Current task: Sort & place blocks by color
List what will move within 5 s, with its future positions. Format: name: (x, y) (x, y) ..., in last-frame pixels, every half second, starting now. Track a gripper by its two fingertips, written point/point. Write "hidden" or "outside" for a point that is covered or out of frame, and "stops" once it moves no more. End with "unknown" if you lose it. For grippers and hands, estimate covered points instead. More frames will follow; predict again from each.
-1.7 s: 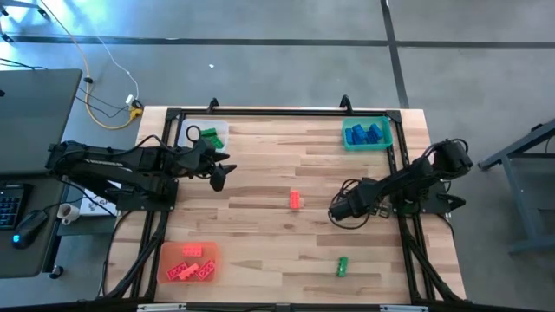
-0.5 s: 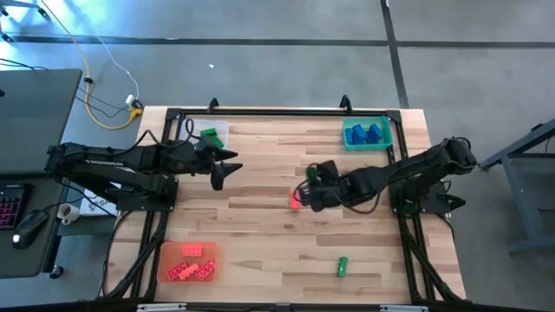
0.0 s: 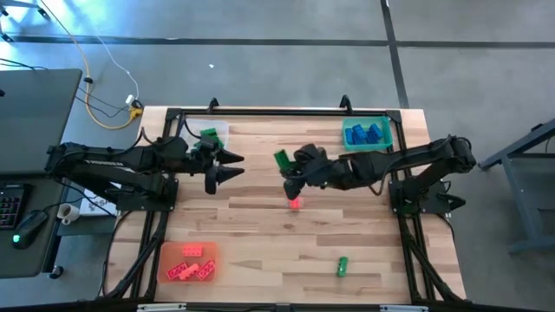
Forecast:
green block: (283, 160) (271, 153) (260, 147) (252, 147) (253, 148) (255, 150) (242, 149) (222, 145) (203, 141) stops
robot's left gripper: (244, 159)/(245, 170) (245, 153)/(243, 166) (248, 143)/(245, 156) (257, 139)/(255, 152) (260, 138)/(259, 147) (261, 146)/(261, 151) (255, 145)/(255, 150) (226, 135)/(229, 139) (212, 130)/(217, 132) (206, 134)/(213, 136) (205, 133)/(214, 136)
robot's right gripper: (282, 170)/(287, 166) (263, 167)/(266, 161) (257, 155)/(258, 149) (253, 159)/(255, 153) (253, 159)/(255, 153) (255, 160)/(257, 153) (258, 159)/(263, 148) (265, 159)/(272, 150) (265, 159)/(272, 150) (271, 166)/(279, 158) (281, 173)/(292, 168)

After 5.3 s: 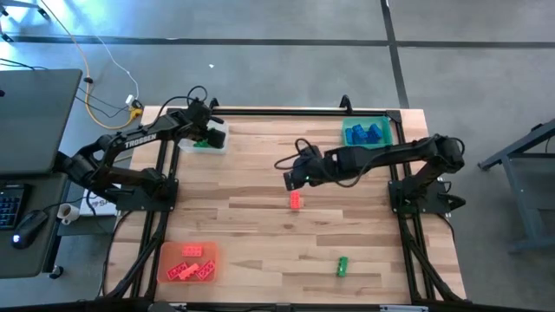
red block: (295, 199) (295, 199) hidden hidden hidden hidden (277, 158) (273, 159) (270, 156) (269, 157) (265, 168)
robot's left gripper: (205, 133)/(216, 137) (207, 123)/(218, 127) (212, 127)/(222, 132) (215, 130)/(224, 136) (219, 137)/(227, 144) (237, 146)/(242, 155) (262, 151)/(263, 163) (272, 152)/(269, 166) (274, 145)/(271, 159) (273, 150)/(272, 158) (272, 160)/(270, 166)
robot's right gripper: (291, 178)/(303, 175) (288, 197)/(301, 193) (290, 202)/(302, 198) (291, 206)/(300, 203) (287, 203)/(292, 200) (272, 184)/(276, 180) (276, 166)/(278, 161) (273, 167)/(275, 161) (268, 166)/(270, 160) (268, 165)/(269, 159) (268, 170)/(271, 158)

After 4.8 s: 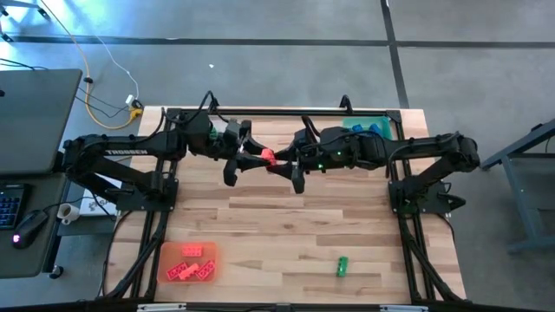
red block: (269, 159) (259, 182) hidden hidden (201, 254) (204, 260) (204, 264) stops
robot's left gripper: (273, 154)/(271, 160) (265, 177)/(264, 183) (240, 212)/(239, 217) (210, 235)/(211, 241) (197, 250)/(199, 256) (200, 256)/(203, 264) (199, 255)/(203, 267) (222, 233)/(224, 247) (243, 198)/(247, 211) (258, 196)/(261, 211) (258, 199)/(259, 215)
robot's right gripper: (267, 167)/(270, 158) (272, 174)/(277, 162) (274, 173)/(278, 161) (280, 177)/(285, 165) (281, 177)/(286, 165) (283, 178)/(288, 166) (290, 188)/(296, 177) (301, 206)/(310, 196) (312, 212)/(324, 208) (322, 233)/(336, 231) (329, 251)/(344, 251)

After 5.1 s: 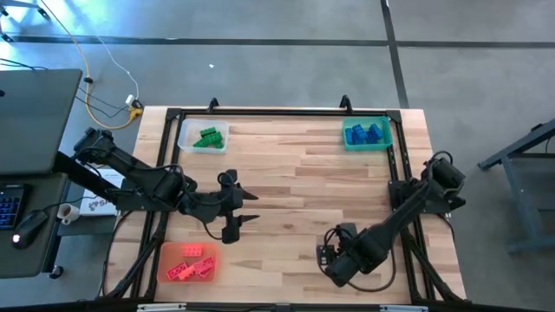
green block: hidden hidden hidden hidden hidden (296, 225) (279, 199) (265, 175) (254, 159) (249, 151) (249, 146)
robot's left gripper: (258, 199)/(259, 215) (259, 199)/(259, 215) (259, 200)/(259, 216) (259, 200)/(259, 216) (261, 197)/(261, 213) (264, 176)/(263, 192) (252, 158)/(249, 175) (250, 153)/(247, 170) (252, 142)/(249, 158) (251, 138)/(248, 153) (256, 134)/(252, 148)
robot's right gripper: (330, 255)/(345, 255) (333, 270)/(348, 270) (333, 272)/(346, 273) (334, 273)/(338, 273) (308, 262)/(312, 261) (298, 235)/(302, 233) (281, 214)/(285, 210) (267, 184)/(269, 179) (258, 169)/(259, 164) (253, 159)/(254, 155) (249, 153)/(250, 149)

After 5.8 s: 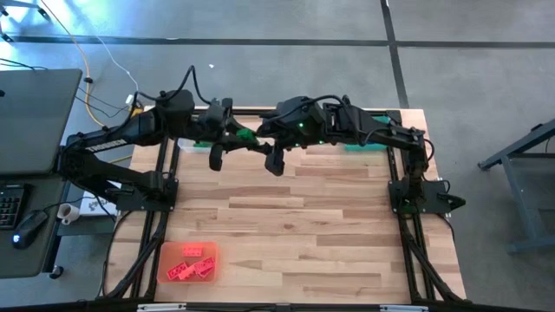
green block: (247, 137) hidden hidden hidden hidden (219, 136) stops
robot's left gripper: (258, 138)/(257, 142) (244, 127)/(245, 131) (220, 120)/(222, 123) (208, 130)/(210, 132) (201, 134)/(204, 136) (197, 134)/(205, 140) (207, 131)/(214, 138) (214, 134)/(218, 144) (202, 154)/(202, 165) (195, 156)/(193, 168) (212, 161)/(209, 171)
robot's right gripper: (251, 146)/(254, 135) (266, 126)/(272, 114) (270, 113)/(277, 103) (272, 109)/(279, 99) (273, 111)/(280, 100) (276, 115)/(283, 105) (280, 123)/(286, 112) (277, 148)/(283, 138) (263, 151)/(270, 142) (265, 155)/(271, 147) (284, 153)/(288, 148)

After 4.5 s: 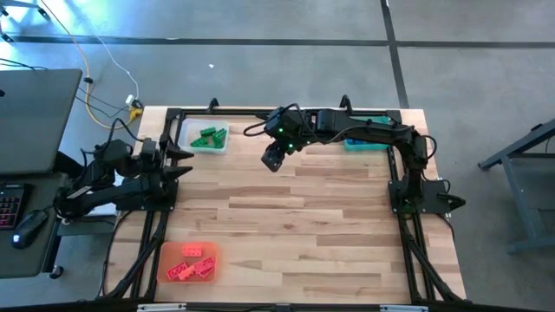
robot's left gripper: (195, 156)/(193, 168) (212, 161)/(209, 171) (217, 158)/(216, 168) stops
robot's right gripper: (265, 155)/(271, 147) (284, 153)/(288, 148) (309, 133)/(311, 129) (336, 134)/(337, 130) (349, 154)/(350, 150) (351, 172)/(350, 169) stops

